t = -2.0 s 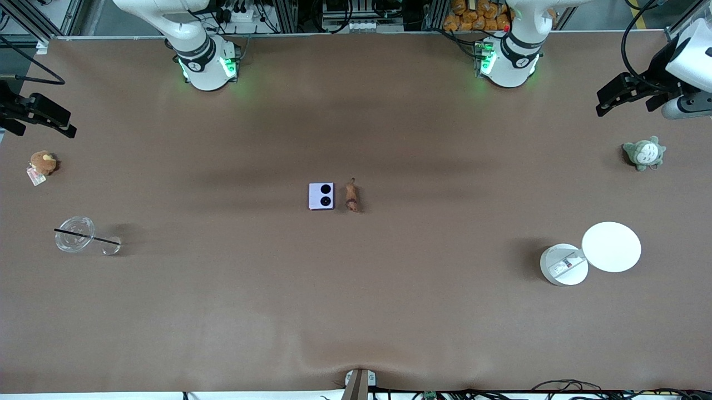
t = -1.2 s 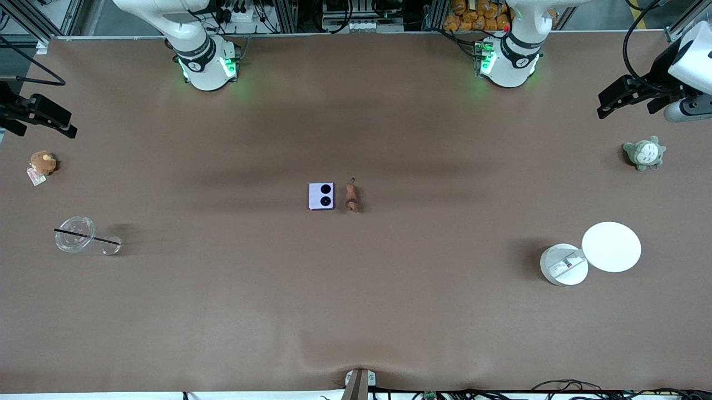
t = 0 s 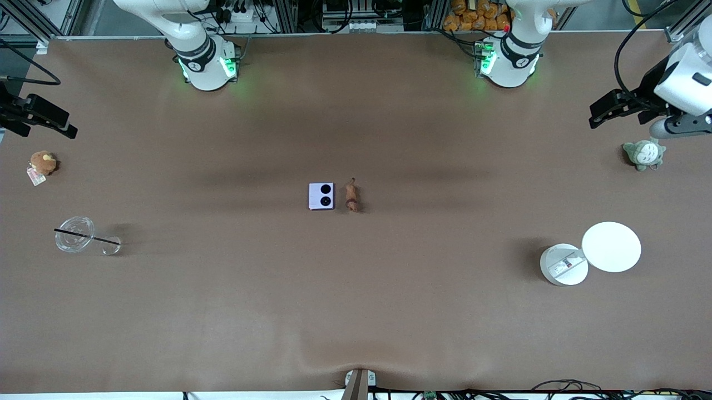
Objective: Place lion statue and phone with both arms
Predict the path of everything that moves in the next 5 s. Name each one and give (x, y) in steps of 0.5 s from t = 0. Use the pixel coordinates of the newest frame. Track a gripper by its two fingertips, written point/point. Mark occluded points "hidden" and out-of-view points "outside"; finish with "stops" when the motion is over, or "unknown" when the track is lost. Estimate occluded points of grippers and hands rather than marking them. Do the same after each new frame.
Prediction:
robot's left gripper: (593, 126)/(638, 121) (552, 150)/(594, 144) (492, 172)/(530, 163) (437, 189)/(472, 180) (388, 191)/(420, 180) (359, 196)/(388, 185) (341, 198)/(368, 187) (337, 200)/(363, 190) (343, 199)/(358, 194) (345, 200)/(355, 197) (357, 212)/(367, 208)
robot's right gripper: (32, 133)/(75, 135) (32, 133)/(75, 135) (32, 133)/(75, 135) (35, 136)/(78, 137) (43, 140)/(84, 141) (66, 141)/(105, 143) (87, 148)/(123, 146) (119, 160)/(151, 155) (132, 158)/(165, 153) (139, 158)/(172, 155) (187, 170)/(221, 168)

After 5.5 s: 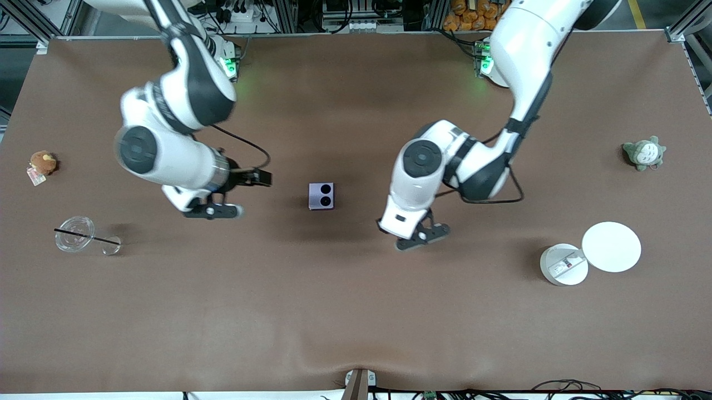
lavender flip phone: (322, 197) (322, 197) (322, 197) (322, 197) (322, 197) (322, 197) (322, 197) (316, 199) (273, 212) (231, 225) (194, 238)
robot's left gripper: (394, 232)/(405, 228) (423, 240)/(434, 237) (446, 249)/(458, 247) (463, 253)/(475, 253) (489, 258)/(502, 260) (507, 259)/(520, 260) (515, 256)/(527, 257) (517, 257)/(529, 257) (511, 256)/(538, 258) (510, 258)/(542, 260) (515, 256)/(550, 259)
robot's right gripper: (236, 183)/(268, 182) (276, 190)/(307, 194) (299, 203)/(328, 205) (302, 201)/(329, 200) (306, 197)/(333, 195) (306, 196)/(333, 193) (311, 194)/(334, 192) (304, 194)/(328, 192) (272, 203)/(298, 205) (233, 215)/(259, 220) (177, 234)/(202, 242)

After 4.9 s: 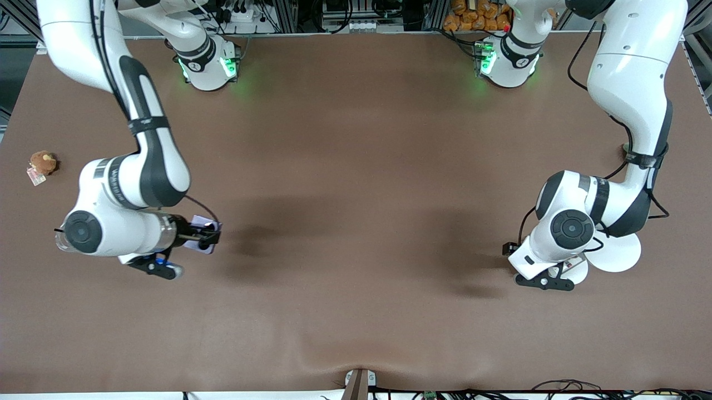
lavender flip phone: (201, 234) (177, 246) (152, 257) (161, 250) stops
robot's left gripper: (513, 256)/(547, 258) (510, 254)/(545, 258) (511, 243)/(549, 247) (516, 240)/(555, 244) (521, 227)/(562, 228) (540, 202)/(587, 202) (578, 151)/(630, 147) (614, 122)/(662, 119) (600, 111)/(646, 107) (599, 110)/(645, 107) (599, 120)/(647, 116)
robot's right gripper: (192, 227)/(217, 235) (147, 250)/(171, 256) (141, 251)/(165, 254) (150, 245)/(173, 248) (146, 243)/(169, 245) (148, 243)/(170, 246) (141, 247)/(168, 248) (126, 252)/(155, 253) (102, 236)/(134, 236) (48, 187)/(90, 192) (30, 147)/(75, 148)

